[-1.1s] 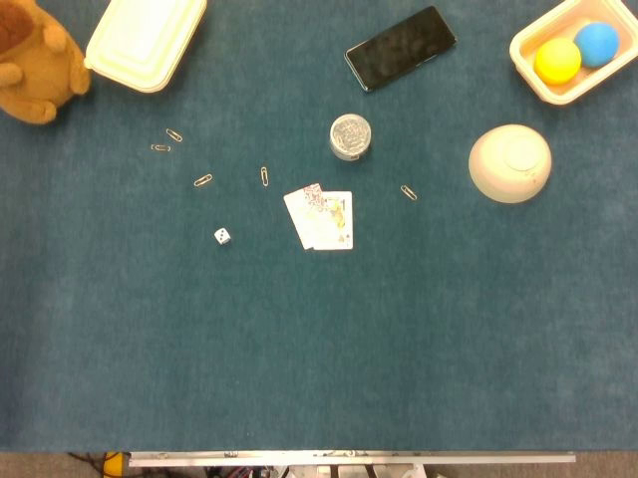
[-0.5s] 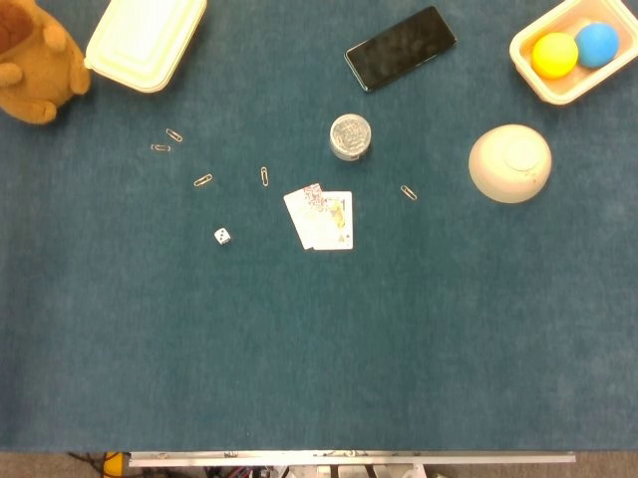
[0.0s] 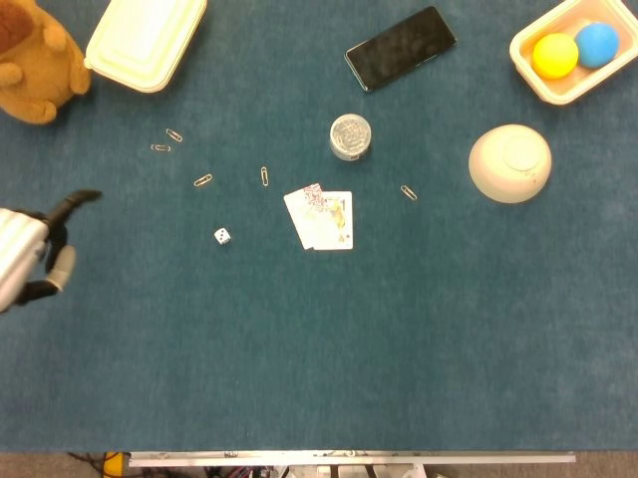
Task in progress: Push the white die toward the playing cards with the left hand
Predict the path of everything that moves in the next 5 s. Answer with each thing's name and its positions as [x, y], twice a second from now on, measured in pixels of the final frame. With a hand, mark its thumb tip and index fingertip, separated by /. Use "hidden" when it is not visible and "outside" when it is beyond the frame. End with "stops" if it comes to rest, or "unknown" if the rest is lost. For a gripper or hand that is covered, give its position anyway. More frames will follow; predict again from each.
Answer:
white die: [222, 236] [222, 236] [222, 236] [222, 236] [222, 236] [230, 230] [239, 224] [240, 223] [240, 224] [243, 231] [246, 238]
five-fingered robot hand: [69, 249]/[100, 194] [124, 268]/[165, 231] [154, 275]/[197, 244] [168, 271]/[210, 243] [176, 270]/[216, 240] [186, 263]/[225, 234] [198, 250]/[237, 222] [205, 244]/[244, 215] [202, 243]/[240, 215] [205, 253]/[245, 225] [206, 259]/[247, 231]

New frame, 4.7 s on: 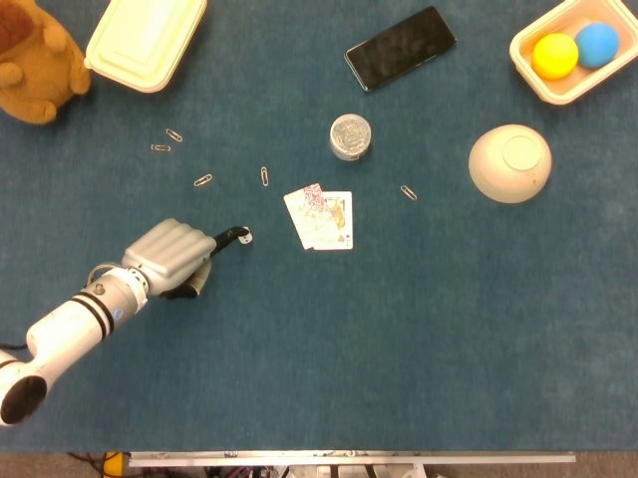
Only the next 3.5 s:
white die: [245, 236] [247, 239] [247, 239] [252, 243] [258, 250] stops
five-fingered robot hand: [207, 260]/[247, 232] [206, 259]/[246, 230] [202, 256]/[241, 228] [207, 264]/[246, 238] [212, 276]/[253, 250] [201, 262]/[241, 230] [144, 209]/[170, 155] [49, 211]/[37, 144]

